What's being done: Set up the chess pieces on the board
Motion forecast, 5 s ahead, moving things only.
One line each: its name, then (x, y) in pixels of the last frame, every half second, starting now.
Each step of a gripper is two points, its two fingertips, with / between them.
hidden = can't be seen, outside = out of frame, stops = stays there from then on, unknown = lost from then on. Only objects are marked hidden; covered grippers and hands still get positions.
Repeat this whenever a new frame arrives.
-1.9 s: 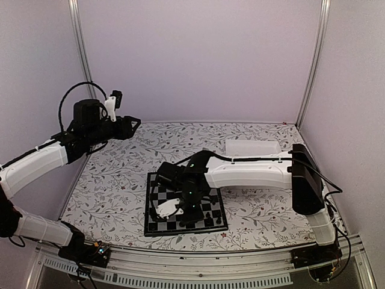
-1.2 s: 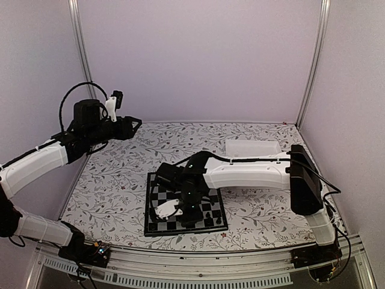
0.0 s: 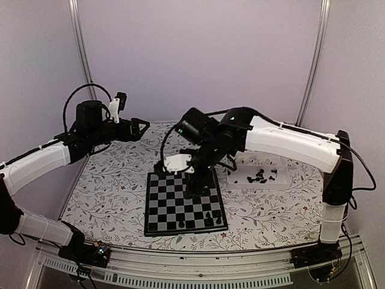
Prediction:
black pawn: (256, 179) (256, 179) (256, 179) (256, 179) (256, 179) (256, 179) (256, 179) (256, 180) (255, 175) (251, 165) (243, 158)
robot's left gripper: (131, 124)/(149, 125) (140, 115)/(158, 121) (134, 111)/(156, 115) (148, 116)/(164, 122) (169, 123)/(178, 128) (172, 127)/(181, 134) (173, 127)/(181, 134) (177, 131)/(185, 137) (179, 130)/(187, 136) (202, 137)/(207, 138) (230, 152)/(234, 152)
robot's right gripper: (187, 197)/(183, 169) (235, 169)/(239, 143) (258, 145)/(269, 125) (259, 130)/(274, 113) (264, 158)/(267, 153) (261, 181)/(262, 175) (259, 182)/(260, 176) (256, 184)/(257, 178) (257, 181)/(257, 179) (253, 167)/(253, 165) (242, 162)/(243, 160)

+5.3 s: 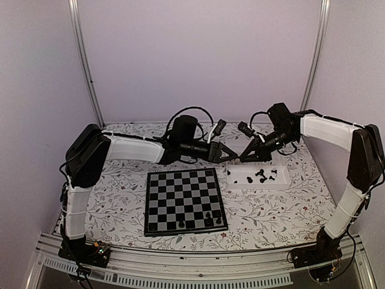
black pawn: (240, 158) (240, 158) (240, 158) (242, 158) (242, 157) (243, 155) (239, 155) (225, 155) (205, 186) (200, 205) (199, 215)
robot's left gripper: (233, 156)/(237, 157) (237, 157)/(239, 157) (239, 156)/(239, 156) (238, 154)/(238, 154) (238, 153)/(238, 153) (239, 151)/(240, 151) (240, 151)/(240, 151) (225, 152)/(226, 152) (206, 185)/(207, 186) (200, 204)/(201, 205) (201, 212)/(202, 212)
robot's right gripper: (241, 160)/(241, 159) (240, 160)/(240, 159) (241, 161)/(241, 159) (245, 170)/(246, 166) (245, 168)/(246, 163) (245, 164)/(246, 159) (245, 162)/(245, 160) (252, 174)/(252, 173) stops

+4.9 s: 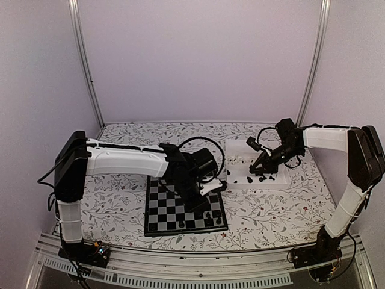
black pawn: (262, 175) (262, 175) (262, 175) (234, 164) (214, 183) (208, 195) (214, 192) stops
robot's left gripper: (201, 212)/(202, 212) (200, 213)/(201, 214) (198, 205)/(203, 214) (202, 151)/(211, 153) (216, 157)/(222, 156) (201, 168)/(208, 171) (204, 174)/(207, 183) (211, 178)/(212, 187) (189, 167)/(193, 175) (175, 166)/(182, 173) (174, 168)/(181, 175)
robot's right gripper: (251, 171)/(251, 170) (251, 172)/(251, 170) (251, 172)/(251, 170) (233, 165)/(233, 162) (224, 163)/(224, 160) (229, 177)/(229, 173) (243, 178)/(243, 172) (245, 180)/(245, 175) (229, 179)/(228, 173) (221, 193)/(218, 186) (219, 195)/(215, 188)

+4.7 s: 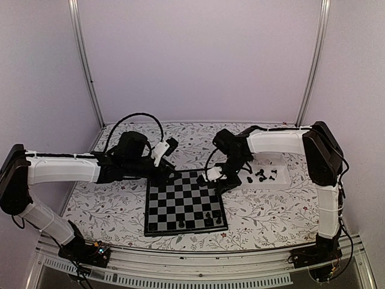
black pawn: (216, 192) (216, 192) (211, 194) (208, 195) (211, 194) (214, 193) stops
robot's left gripper: (174, 168)/(181, 176) (174, 168)/(181, 175) (174, 168)/(181, 174) (186, 179)/(191, 187) (211, 177)/(213, 187) (215, 190)/(216, 196) (215, 194)/(217, 201) (212, 193)/(214, 201) (201, 196)/(204, 204) (193, 194)/(197, 202) (187, 188)/(192, 194)
robot's right gripper: (219, 195)/(215, 187) (219, 195)/(216, 190) (218, 192)/(217, 189) (222, 188)/(221, 185) (238, 186)/(237, 181) (239, 188)/(239, 184) (238, 188)/(238, 182) (231, 188)/(230, 182) (220, 194)/(217, 185) (218, 194)/(215, 185) (224, 196)/(220, 186)

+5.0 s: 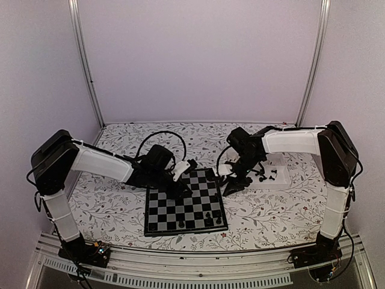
black pawn: (216, 194) (216, 194) (216, 194) (216, 194) (215, 194) (211, 191) (207, 188) (206, 187) (205, 187) (206, 186) (208, 183)
robot's left gripper: (186, 187)/(191, 194) (184, 186)/(190, 192) (183, 187)/(188, 193) (182, 186)/(188, 192) (184, 184)/(189, 190) (198, 181)/(202, 190) (206, 179)/(210, 187) (201, 185)/(205, 194) (205, 182)/(210, 190) (208, 178)/(213, 184) (208, 179)/(210, 180)
robot's right gripper: (224, 196)/(220, 186) (218, 197)/(214, 188) (219, 199)/(215, 191) (218, 198)/(215, 193) (216, 195)/(215, 192) (213, 189)/(212, 186) (211, 187)/(210, 185) (212, 184)/(211, 182) (207, 177)/(207, 176) (207, 174)/(206, 173) (207, 174)/(206, 172)

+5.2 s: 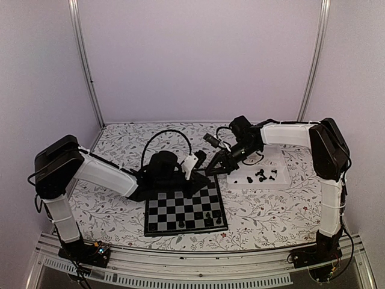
black pawn: (209, 182) (190, 189) (171, 196) (162, 204) (163, 209) (164, 210) (166, 207) (168, 205) stops
robot's left gripper: (208, 180)/(209, 181) (199, 183)/(200, 184) (163, 197)/(164, 198) (161, 205)/(162, 206) (161, 210)/(162, 211) (161, 208)/(165, 213) (161, 202)/(166, 209) (163, 184)/(169, 192) (160, 196)/(167, 203) (165, 198)/(169, 202) (166, 203)/(169, 205)
robot's right gripper: (208, 174)/(207, 172) (216, 163)/(212, 158) (225, 162)/(222, 156) (226, 163)/(223, 157) (228, 166)/(225, 159) (229, 170)/(225, 163) (231, 172)/(224, 160) (237, 160)/(239, 143) (252, 158)/(260, 146) (251, 159)/(258, 147) (250, 159)/(257, 148)

